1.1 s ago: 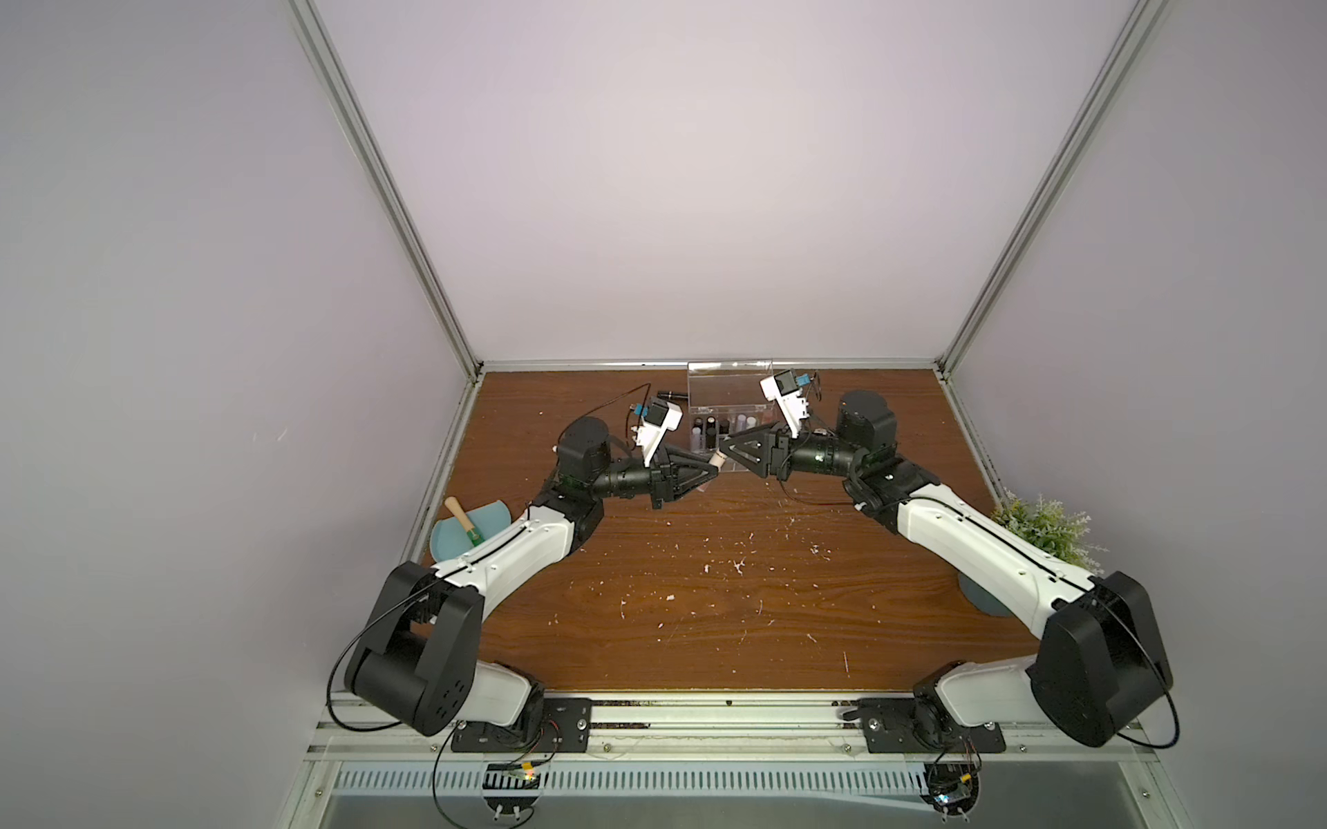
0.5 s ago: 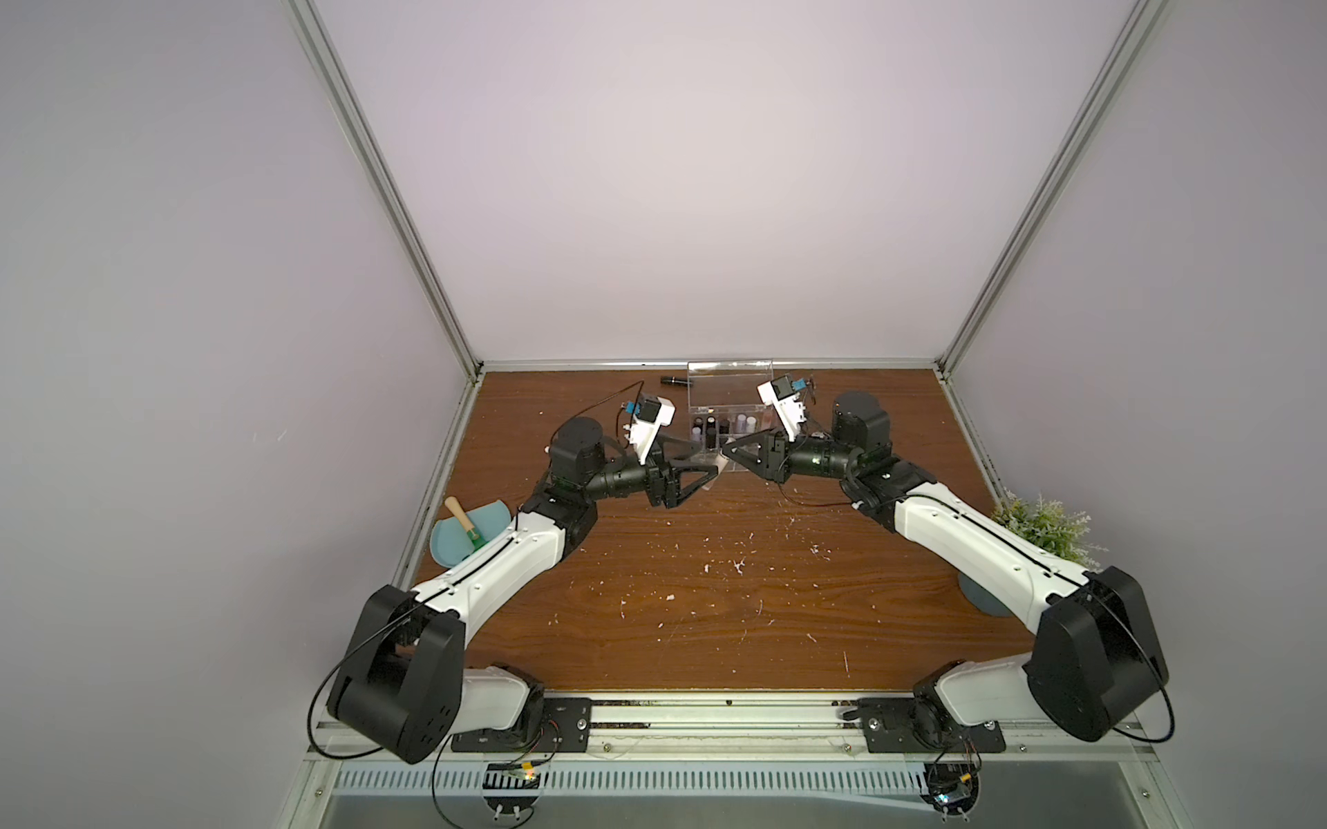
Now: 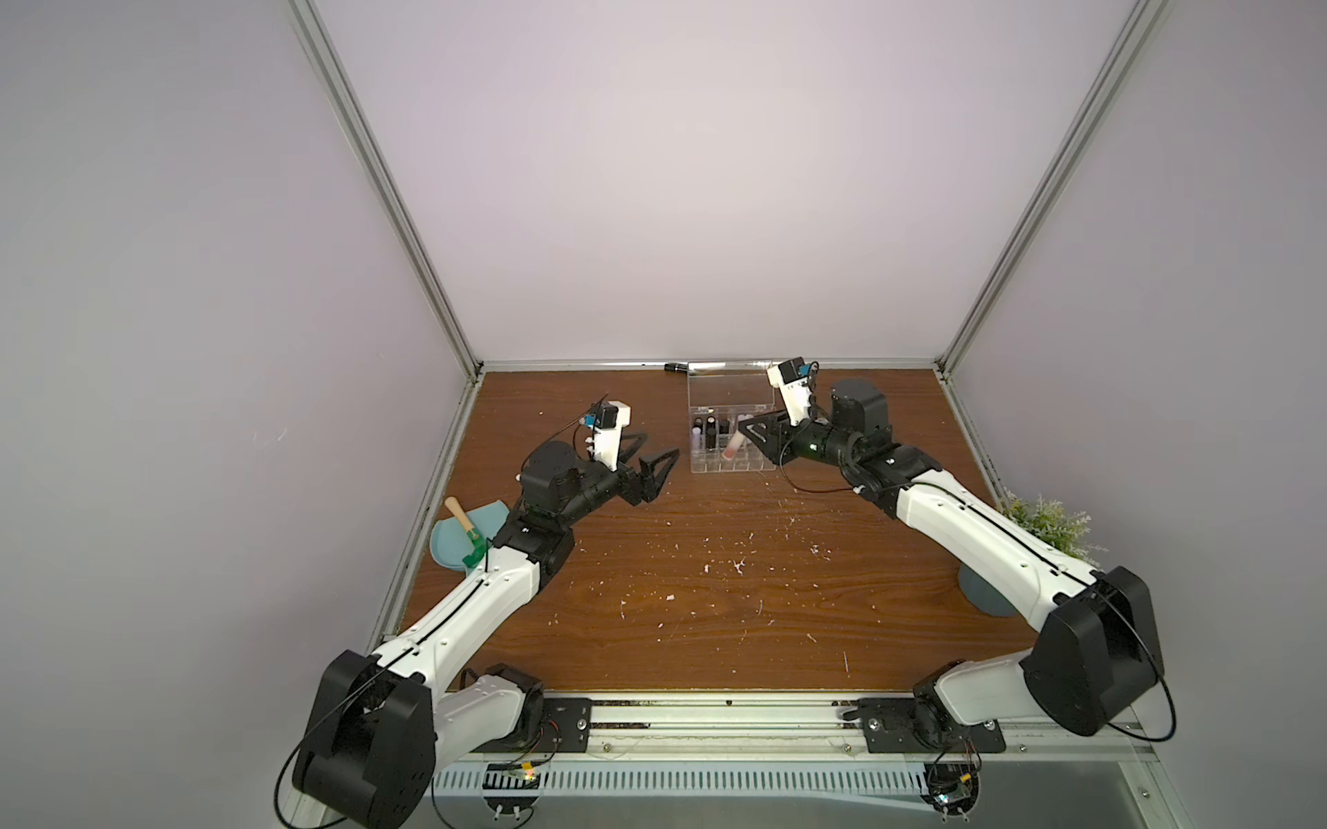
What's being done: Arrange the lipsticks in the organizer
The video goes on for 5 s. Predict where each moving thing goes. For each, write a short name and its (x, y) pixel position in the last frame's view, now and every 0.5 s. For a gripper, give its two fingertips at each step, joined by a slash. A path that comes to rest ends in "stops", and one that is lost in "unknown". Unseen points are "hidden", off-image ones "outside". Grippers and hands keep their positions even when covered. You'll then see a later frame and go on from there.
robot's left gripper: (648, 437)/(676, 452) (630, 436)/(661, 449) (624, 434)/(656, 447) (614, 436)/(648, 446) (613, 436)/(647, 445) (613, 439)/(647, 448) (613, 439)/(647, 448) (612, 439)/(646, 447) (549, 460)/(598, 457) (496, 479)/(544, 465) (515, 484)/(563, 478)
robot's right gripper: (743, 423)/(749, 421) (750, 414)/(757, 412) (755, 400)/(763, 398) (759, 407)/(767, 405) (747, 419)/(755, 416) (736, 415)/(744, 413) (722, 416)/(730, 413) (716, 420)/(735, 414) (746, 429)/(785, 418) (855, 491)/(906, 490) (873, 483)/(926, 485)

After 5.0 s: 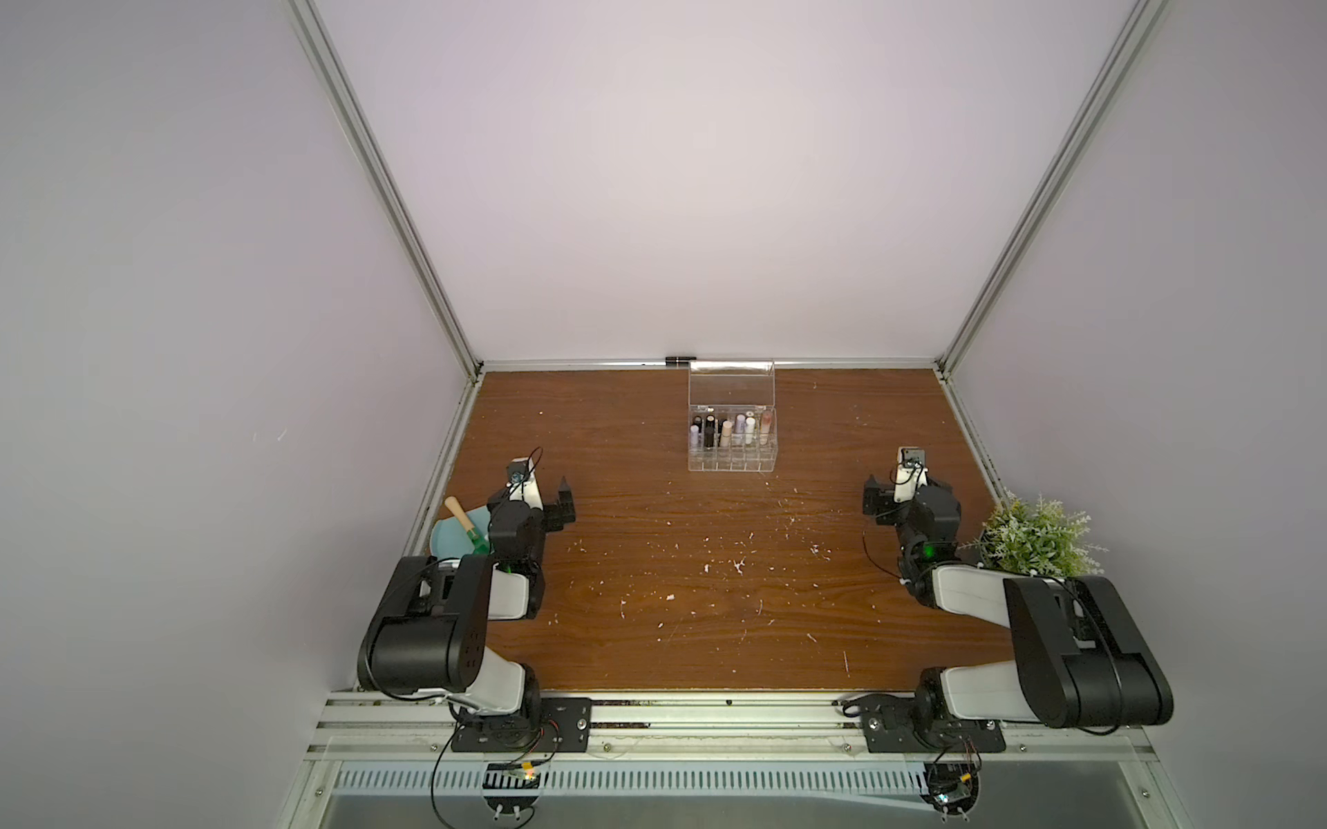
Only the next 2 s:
robot's right gripper: (874, 479)/(926, 481) (867, 486)/(918, 485) (851, 499)/(898, 493) (845, 489)/(891, 479) (848, 487)/(897, 481)

